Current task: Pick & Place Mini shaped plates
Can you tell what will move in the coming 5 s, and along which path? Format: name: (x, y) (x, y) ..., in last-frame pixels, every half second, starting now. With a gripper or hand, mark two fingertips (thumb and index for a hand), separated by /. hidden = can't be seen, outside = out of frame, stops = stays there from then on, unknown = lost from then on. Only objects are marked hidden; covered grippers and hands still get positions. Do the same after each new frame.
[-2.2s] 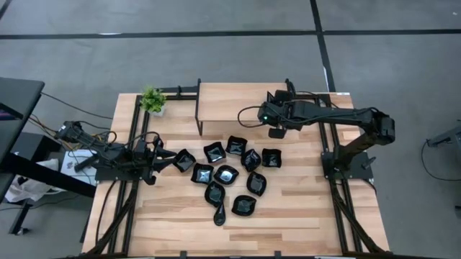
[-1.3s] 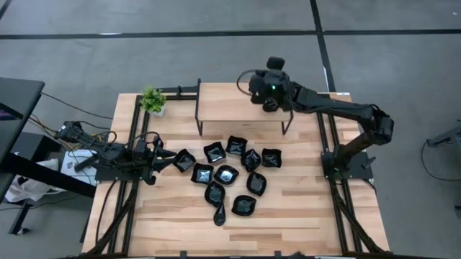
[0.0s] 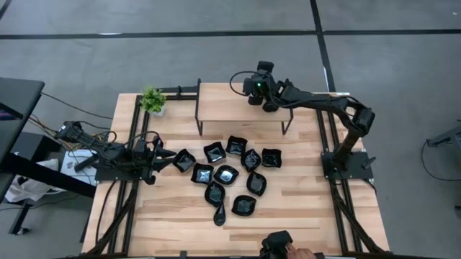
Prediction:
human hand: (288, 244)/(279, 252) (287, 245)/(279, 253) (289, 249)/(280, 256) (290, 253)/(282, 257) (290, 255)/(282, 258) outside outside outside outside outside outside
robot's right gripper: (252, 77)/(252, 77) (252, 79)/(252, 79) (252, 80)/(252, 80) (254, 81)/(254, 81) (255, 82)/(255, 82) (258, 85)/(258, 85) (262, 85)/(262, 85) (271, 86)/(271, 86) (269, 98)/(269, 98) (275, 91)/(275, 91) (281, 86)/(281, 86)

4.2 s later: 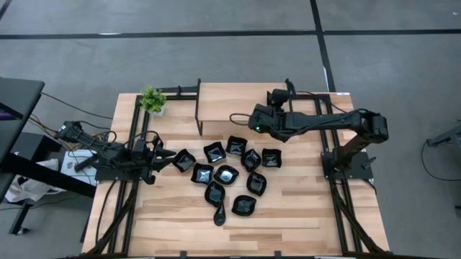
robot's right gripper: (272, 95)/(272, 95) (277, 90)/(277, 90) (283, 84)/(283, 84) (285, 85)/(285, 85) (277, 125)/(277, 125) (261, 177)/(261, 177) (237, 204)/(238, 199) (221, 210)/(222, 206) stops

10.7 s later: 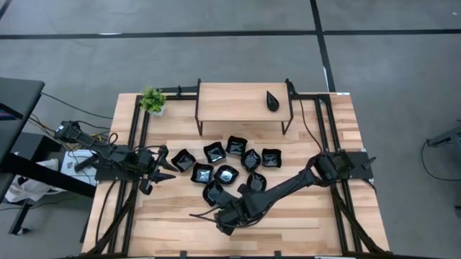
robot's right gripper: (229, 207)/(229, 207) (232, 196)/(232, 196) (249, 166)/(249, 166) (268, 124)/(268, 124) (269, 100)/(270, 100) (272, 91)/(272, 91) (274, 92)/(274, 92) (274, 92)/(274, 92) (273, 93)/(275, 91) (270, 107)/(271, 104) (258, 168)/(259, 165)

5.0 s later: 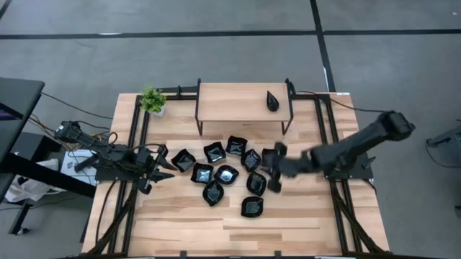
robot's right gripper: (258, 168)/(259, 165) (259, 180)/(260, 177) (265, 176)/(265, 173) (268, 176)/(268, 173) (271, 167)/(271, 164) (275, 168)/(275, 165) (272, 173)/(272, 169) (272, 172)/(272, 166) (271, 168)/(271, 165) (271, 165)/(271, 165) (270, 163)/(270, 163)

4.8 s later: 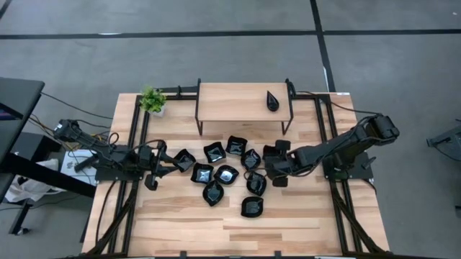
black square dish: (272, 155) (264, 150) (255, 145) (243, 135) (218, 110) (212, 107) (210, 105) (210, 102) stops
robot's right gripper: (271, 162)/(271, 162) (271, 165)/(271, 165) (266, 160)/(266, 160) (245, 145)/(245, 145) (219, 117)/(219, 117) (214, 106)/(214, 106) (213, 105)/(213, 105) (212, 104)/(212, 104) (212, 105)/(212, 103) (225, 116)/(225, 113) (249, 143)/(248, 139)

